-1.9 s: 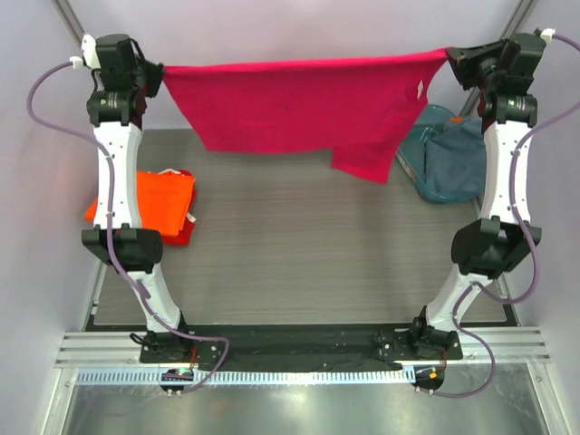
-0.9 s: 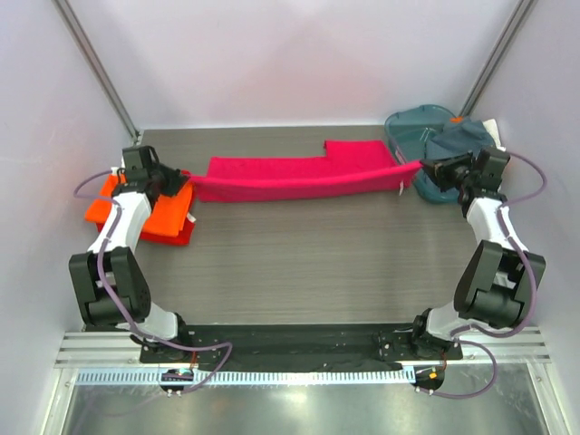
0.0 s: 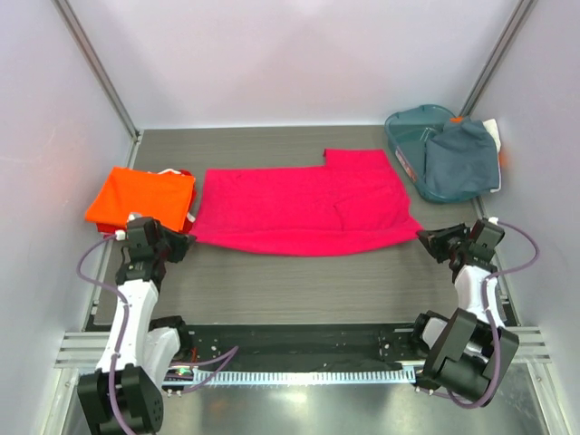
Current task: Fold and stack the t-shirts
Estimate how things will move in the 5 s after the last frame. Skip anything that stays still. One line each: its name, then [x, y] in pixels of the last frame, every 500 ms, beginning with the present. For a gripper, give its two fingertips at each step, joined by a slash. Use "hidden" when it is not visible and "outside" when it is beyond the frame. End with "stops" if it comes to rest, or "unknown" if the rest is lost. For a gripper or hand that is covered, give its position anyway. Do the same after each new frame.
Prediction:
pink t-shirt: [307, 207] [309, 223] [309, 225] stops
robot's left gripper: [193, 237]/[193, 237] [194, 268]/[194, 268] [187, 282]/[193, 264] [186, 255]/[196, 238] [226, 231]/[241, 221] [223, 231]/[237, 222] [222, 241]/[236, 233] [223, 244]/[237, 236] [223, 244]/[236, 236] [222, 245]/[236, 237] [220, 233]/[239, 223]
robot's right gripper: [419, 234]/[419, 234] [428, 256]/[428, 256] [429, 261]/[436, 279] [418, 227]/[428, 239] [362, 225]/[373, 227] [340, 222]/[350, 222] [338, 222]/[346, 221] [343, 223]/[344, 223] [344, 221]/[344, 221] [344, 213]/[344, 213] [342, 206]/[353, 206]

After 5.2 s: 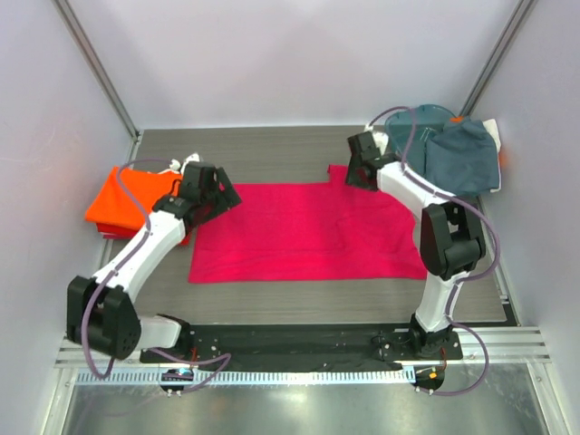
robot's left gripper: [216, 211]/[238, 198] [204, 193]/[223, 178] [207, 171]/[228, 159] [208, 187]/[223, 177] [203, 189]/[217, 181] [203, 190]/[215, 183] [208, 186]/[210, 185] [209, 186]/[209, 186] [206, 184]/[206, 184] stops
robot's right gripper: [352, 183]/[366, 186] [353, 155]/[369, 159] [362, 166]/[377, 169] [372, 168]/[372, 168] [371, 170]/[371, 170] [371, 171]/[371, 171] [370, 172]/[370, 172] [373, 179]/[373, 179] [378, 179]/[378, 179] [384, 183]/[384, 183] [388, 191]/[388, 191]

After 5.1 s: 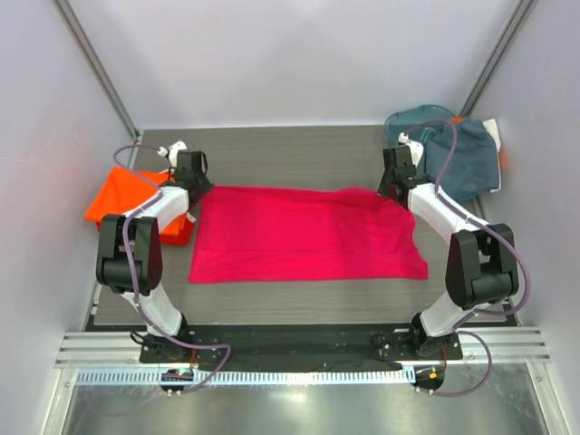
pink t-shirt: [306, 235] [306, 237] [307, 239] [307, 242] stops
robot's left gripper: [203, 187]/[203, 187] [203, 196]/[203, 196] [197, 201]/[197, 201] [193, 207]/[193, 207] [194, 223]/[194, 223] [182, 229]/[191, 219] [208, 220]/[218, 212] [228, 222]/[239, 216] [240, 235]/[252, 231] [277, 234]/[291, 232] [330, 235]/[342, 234]
robot's right gripper: [389, 190]/[389, 190] [389, 192]/[389, 192] [392, 195]/[392, 195] [394, 202]/[394, 202] [397, 217]/[398, 217] [391, 227]/[404, 231] [369, 221]/[386, 223] [356, 222]/[371, 223] [360, 239]/[361, 239] [363, 246]/[377, 249] [373, 223]/[373, 223]

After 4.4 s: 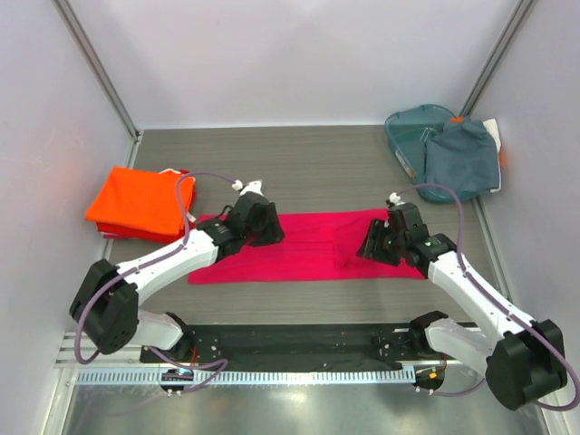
robot's left gripper: [270, 236]/[283, 234] [325, 233]/[338, 232] [341, 242]/[351, 240] [343, 246]/[350, 244] [342, 245]/[351, 244] [339, 245]/[350, 243] [345, 236]/[356, 234] [337, 230]/[348, 229] [278, 198]/[282, 197] [232, 219]/[232, 219] [225, 228]/[225, 228]
robot's right gripper: [358, 253]/[372, 257] [375, 222]/[375, 222] [368, 233]/[368, 233] [383, 253]/[383, 253] [388, 266]/[393, 269] [385, 264]/[388, 266] [395, 278]/[395, 278] [397, 279]/[397, 279] [392, 253]/[392, 253] [387, 257]/[387, 257] [385, 259]/[385, 259]

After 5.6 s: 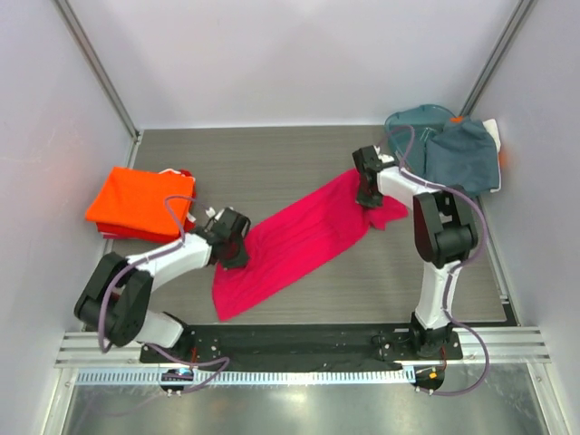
pink t-shirt: [303, 240] [300, 244] [298, 240] [298, 240] [298, 239] [300, 231] [302, 226] stops
robot's left gripper: [244, 265]/[244, 265] [257, 321]/[257, 321] [248, 314]/[263, 309] [243, 315]/[260, 310] [241, 317]/[258, 313] [234, 316]/[252, 311] [238, 313]/[257, 308] [241, 306]/[258, 300] [243, 305]/[260, 299] [246, 305]/[263, 300] [247, 307]/[263, 302]
robot's right gripper: [366, 208]/[366, 208] [333, 169]/[333, 169] [315, 164]/[327, 168] [327, 173]/[345, 178] [331, 181]/[345, 187] [333, 162]/[337, 165] [330, 162]/[344, 171] [342, 214]/[355, 220] [337, 286]/[349, 288] [331, 307]/[343, 309] [330, 310]/[340, 312]

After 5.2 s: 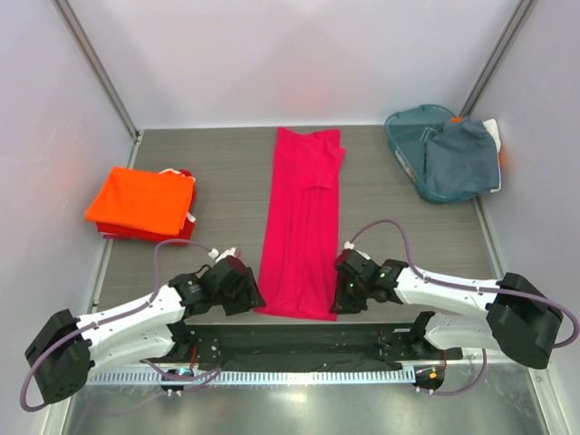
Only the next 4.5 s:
pink t-shirt: [302, 226] [302, 224] [304, 213] [305, 195] [305, 188] stops
robot's left gripper: [250, 308]/[264, 303] [262, 305]/[262, 305] [263, 274]/[263, 274] [268, 221]/[268, 221] [267, 191]/[267, 191] [272, 187]/[272, 186] [257, 200]/[276, 182] [258, 235]/[276, 222] [263, 235]/[275, 226] [264, 237]/[274, 230]
robot's right gripper: [332, 311]/[336, 312] [333, 310]/[333, 310] [335, 274]/[335, 274] [342, 224]/[342, 224] [340, 198]/[340, 198] [341, 191]/[341, 191] [341, 193]/[347, 197] [337, 234]/[345, 238] [336, 236]/[340, 237] [340, 240]/[340, 240]

